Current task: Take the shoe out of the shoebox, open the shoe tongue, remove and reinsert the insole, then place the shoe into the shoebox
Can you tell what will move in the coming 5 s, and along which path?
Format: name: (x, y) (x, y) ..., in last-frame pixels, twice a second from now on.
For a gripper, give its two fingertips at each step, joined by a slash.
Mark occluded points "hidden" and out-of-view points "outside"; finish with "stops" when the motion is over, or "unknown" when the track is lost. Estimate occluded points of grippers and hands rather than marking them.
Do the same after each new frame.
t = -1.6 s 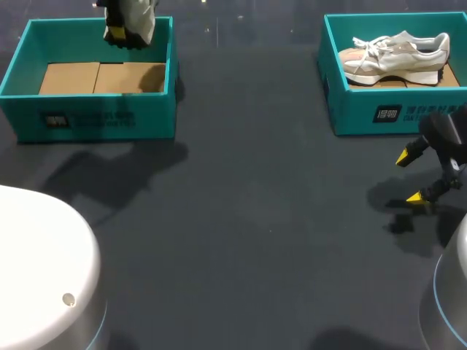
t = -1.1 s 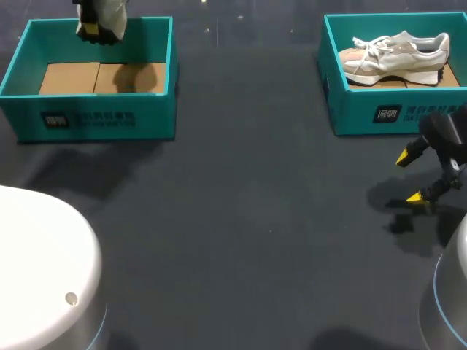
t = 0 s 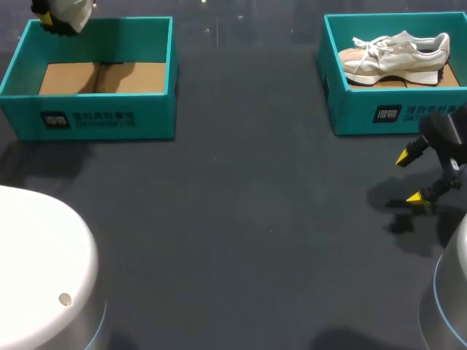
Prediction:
white sneaker with black logo: (71, 3) (73, 4) (75, 5) (80, 9) (86, 21) (91, 42) (95, 51) (94, 56) (93, 67) (95, 74) (97, 81)
robot's left gripper: (49, 20)/(45, 23) (41, 22)/(36, 25) (30, 20)/(23, 22) (26, 19)/(19, 19) (24, 25)/(18, 24) (29, 29)/(23, 27) (34, 40)/(27, 38) (33, 48)/(26, 46) (32, 57)/(26, 54) (35, 71)/(29, 69) (40, 82)/(33, 81)

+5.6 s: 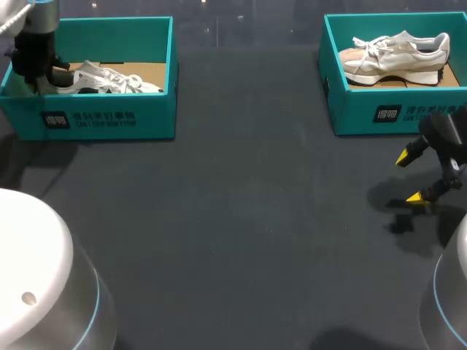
robot's left gripper: (43, 93)/(37, 92) (48, 97)/(42, 96) (49, 99)/(41, 98) (57, 96)/(36, 92) (58, 82)/(24, 78) (50, 68)/(12, 63) (32, 58)/outside (25, 54)/outside stops
robot's right gripper: (409, 203)/(399, 170) (409, 203)/(399, 170) (409, 203)/(399, 170) (409, 203)/(399, 170) (409, 203)/(399, 170) (409, 203)/(399, 170) (409, 203)/(399, 170) (411, 187)/(407, 156) (411, 128)/(416, 102) (428, 104)/(441, 82) (437, 67)/(462, 58)

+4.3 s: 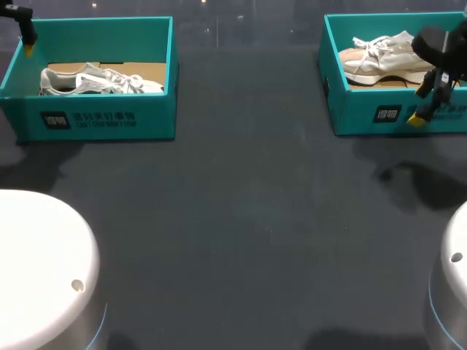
robot's right gripper: (411, 125)/(418, 99) (439, 74)/(460, 59) (437, 47)/outside (431, 36)/outside (427, 33)/(464, 30) (423, 29)/(460, 27) (422, 42)/(457, 41) (427, 46)/(461, 45) (431, 52)/(453, 52) (433, 57)/(452, 57) (430, 63)/(450, 64)

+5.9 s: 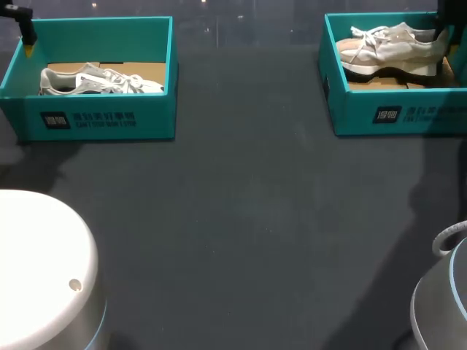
white and beige sneaker: (393, 51) (401, 36) (409, 14) (410, 9) (411, 4) (404, 8) (382, 25) (360, 42) (348, 63) (327, 109) (315, 135)
robot's right gripper: (441, 54)/(448, 54) (454, 39)/(462, 39) outside outside outside outside outside (425, 48)/(435, 47) (421, 56)/(430, 55) (400, 110)/(410, 110) (385, 145)/(395, 145)

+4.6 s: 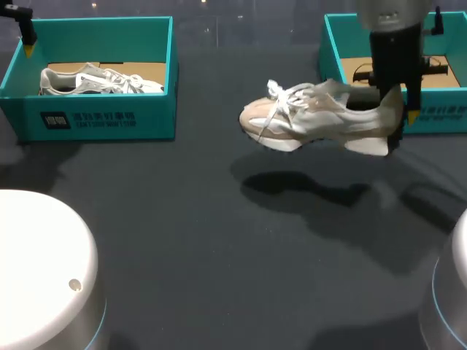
white and beige sneaker: (323, 119) (313, 139) (269, 190) (258, 202) (248, 213) (241, 222) (236, 227) (234, 230) stops
robot's right gripper: (393, 128)/(402, 127) (385, 145)/(395, 145) (343, 190)/(352, 189) (331, 194)/(340, 194) (317, 211)/(325, 210) (309, 220)/(317, 219) (304, 228)/(312, 227) (300, 230)/(308, 230) (282, 221)/(317, 220) (287, 204)/(329, 201) (311, 207)/(347, 195)

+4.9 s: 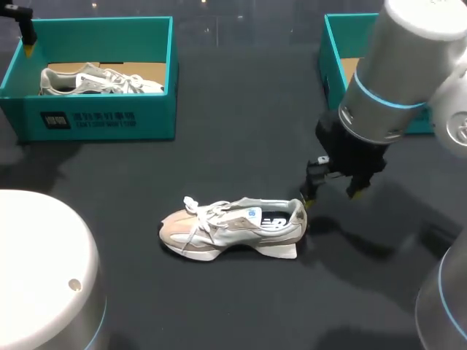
robot's right gripper: (308, 206)/(345, 197) (326, 213)/(355, 200) (345, 221)/(354, 199) (365, 242)/(362, 209) (371, 249)/(366, 214) (371, 250)/(369, 216) (363, 248)/(361, 215) (352, 247)/(352, 213) (330, 245)/(335, 213) (318, 246)/(324, 215) (307, 247)/(314, 216)

